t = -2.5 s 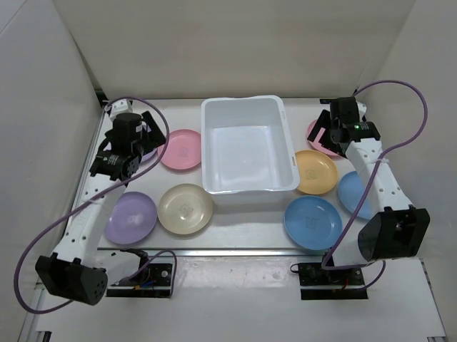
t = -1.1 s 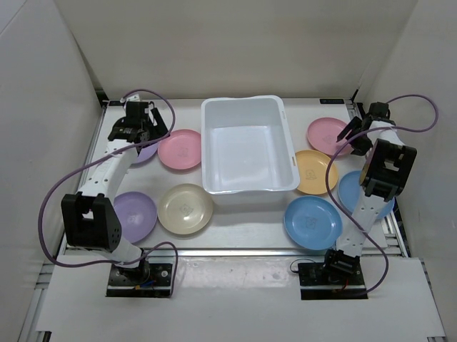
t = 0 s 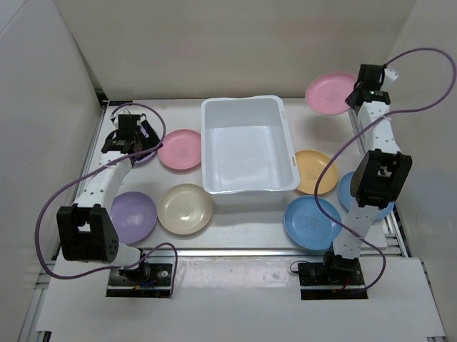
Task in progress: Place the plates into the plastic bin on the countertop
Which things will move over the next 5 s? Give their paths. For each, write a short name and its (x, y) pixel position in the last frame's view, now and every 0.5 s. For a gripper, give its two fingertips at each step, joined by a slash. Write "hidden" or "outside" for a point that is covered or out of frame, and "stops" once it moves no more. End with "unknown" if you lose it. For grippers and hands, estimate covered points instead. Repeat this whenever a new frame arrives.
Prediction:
pink plate: (332, 93) (286, 114) (243, 135) (236, 151) stops
pink plate: (181, 149) (181, 149) (181, 149) (181, 149) (184, 151) (172, 115) (182, 81) (227, 116) (233, 148) (233, 152) (233, 152)
robot's left gripper: (136, 157)/(156, 145) (141, 168)/(159, 155) (148, 172)/(166, 159) (156, 172)/(169, 162) (162, 167)/(165, 165) (155, 144)/(155, 144) (149, 80)/(149, 80) (220, 131)/(221, 131) (208, 139)/(221, 140) (208, 118)/(230, 120) (164, 134)/(189, 130)
robot's right gripper: (357, 104)/(357, 104) (305, 97)/(305, 97) (266, 132)/(266, 132) (258, 143)/(262, 143) (254, 129)/(276, 129) (270, 119)/(293, 122) (295, 123)/(320, 132) (336, 130)/(358, 147) (345, 146)/(364, 165) (336, 165)/(353, 182) (324, 175)/(338, 188)

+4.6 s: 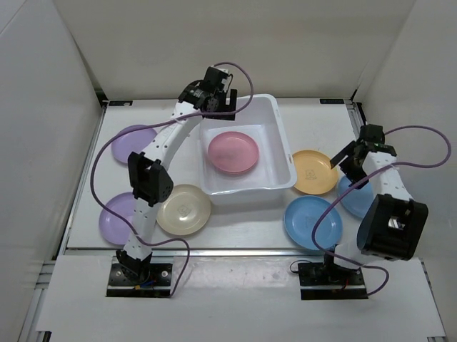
orange plate: (313, 172) (313, 172) (313, 172) (307, 167) (302, 128) (266, 113) (243, 145) (237, 150) stops
beige plate: (184, 209) (184, 209) (184, 209) (184, 209) (184, 209) (184, 209) (184, 209) (184, 209) (184, 210) (182, 201) (175, 152)
robot's left gripper: (208, 115)/(230, 118) (157, 141)/(182, 135) (144, 164)/(167, 154) (140, 168)/(161, 156) (137, 183)/(158, 169) (140, 205)/(161, 191) (145, 217)/(165, 204) (151, 232)/(167, 219) (157, 237)/(171, 226) (168, 228)/(168, 228) (143, 166)/(143, 166)
robot's right gripper: (333, 168)/(349, 184) (323, 177)/(337, 190) (319, 178)/(331, 189) (325, 183)/(325, 183) (341, 125)/(341, 125) (296, 114)/(296, 114) (265, 146)/(265, 146) (250, 143)/(271, 144) (257, 117)/(281, 120) (280, 110)/(307, 114) (294, 114)/(322, 122)

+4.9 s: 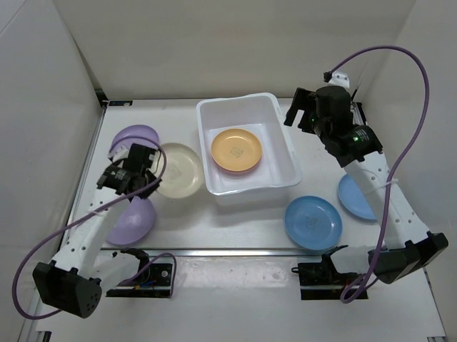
beige plate: (176, 170) (170, 95) (243, 135) (235, 147) stops
blue plate: (366, 194) (366, 194) (366, 194) (366, 194) (366, 194) (366, 194) (366, 194) (364, 191) (356, 159) (290, 115) (240, 149)
robot's left gripper: (154, 188)/(154, 188) (147, 116)/(147, 116) (218, 137)/(218, 137) (209, 143)/(222, 142) (216, 120)/(240, 119) (194, 133)/(220, 133) (167, 156)/(193, 150) (165, 161)/(191, 154) (158, 171)/(183, 163) (141, 193)/(162, 178) (122, 211)/(139, 192)
robot's right gripper: (289, 113)/(316, 119) (318, 130)/(344, 143) (342, 154)/(364, 173) (364, 181)/(379, 204) (363, 198)/(373, 223) (361, 206)/(368, 228) (362, 210)/(366, 226) (366, 215)/(367, 219) (376, 181)/(376, 181) (310, 122)/(310, 122) (263, 147)/(263, 147)

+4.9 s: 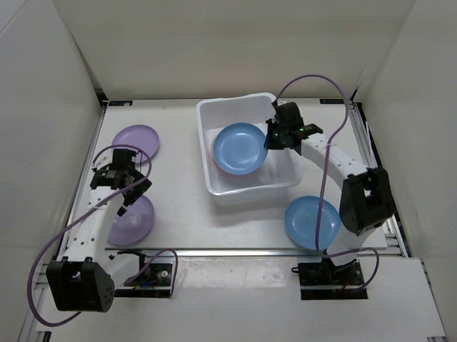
purple plate: (127, 218) (127, 218) (127, 218) (129, 216) (126, 210) (119, 195) (96, 147) (115, 92) (145, 71) (225, 110) (234, 138)
robot's left gripper: (126, 209)/(143, 191) (98, 221)/(111, 200) (94, 238)/(104, 217) (101, 235)/(109, 219) (105, 236)/(111, 224) (108, 222)/(109, 222) (73, 167)/(73, 167) (92, 118)/(92, 117) (121, 89)/(121, 89) (200, 117)/(200, 117) (213, 137)/(217, 136)
robot's right gripper: (266, 145)/(266, 145) (256, 143)/(268, 144) (254, 135)/(276, 136) (253, 123)/(275, 125) (258, 113)/(280, 116) (263, 110)/(285, 114) (283, 104)/(307, 113) (319, 125)/(341, 141) (323, 126)/(344, 143) (331, 134)/(353, 151) (344, 161)/(363, 182)

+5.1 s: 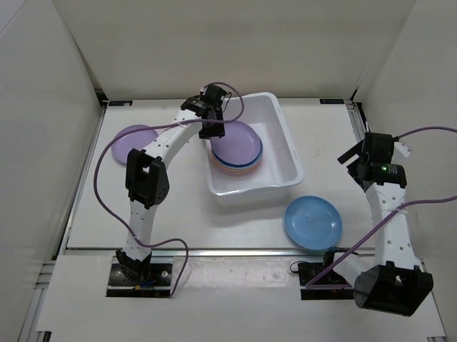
blue plate: (313, 222) (313, 222) (313, 223) (312, 224) (312, 224) (311, 218) (311, 200) (333, 166) (285, 130) (244, 131) (234, 138)
robot's left gripper: (210, 138)/(220, 137) (210, 126)/(232, 123) (184, 116)/(208, 112) (147, 149)/(170, 140) (131, 173)/(153, 161) (119, 182)/(140, 168) (117, 179)/(138, 166) (115, 180)/(136, 167) (112, 193)/(129, 177) (115, 183)/(129, 166) (118, 181)/(130, 164)
robot's right gripper: (346, 162)/(364, 183) (342, 186)/(358, 208) (322, 212)/(336, 232) (329, 216)/(331, 219) (332, 206)/(345, 222) (325, 211)/(339, 227) (327, 212)/(329, 215) (360, 183)/(360, 183) (321, 126)/(321, 126) (267, 131)/(267, 131) (250, 127)/(272, 128)

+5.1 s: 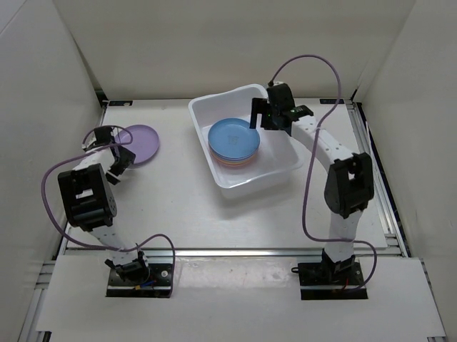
purple plate: (136, 144) (137, 142) (140, 133) (139, 90) (221, 111) (241, 120) (242, 119) (242, 119) (243, 120) (244, 122) (245, 125)
robot's left gripper: (119, 180)/(131, 164) (122, 173)/(131, 157) (128, 159)/(128, 159) (121, 109)/(121, 109) (213, 113)/(213, 112) (214, 119)/(224, 117) (207, 112)/(228, 108) (222, 125)/(241, 123) (219, 139)/(234, 135) (225, 136)/(226, 135) (223, 134)/(223, 134)
robot's right gripper: (252, 124)/(274, 125) (274, 124)/(299, 126) (288, 124)/(315, 129) (301, 131)/(329, 137) (313, 132)/(341, 140) (320, 137)/(349, 145) (319, 137)/(348, 146) (319, 137)/(347, 146) (318, 140)/(346, 149) (319, 140)/(347, 149) (318, 144)/(345, 153)

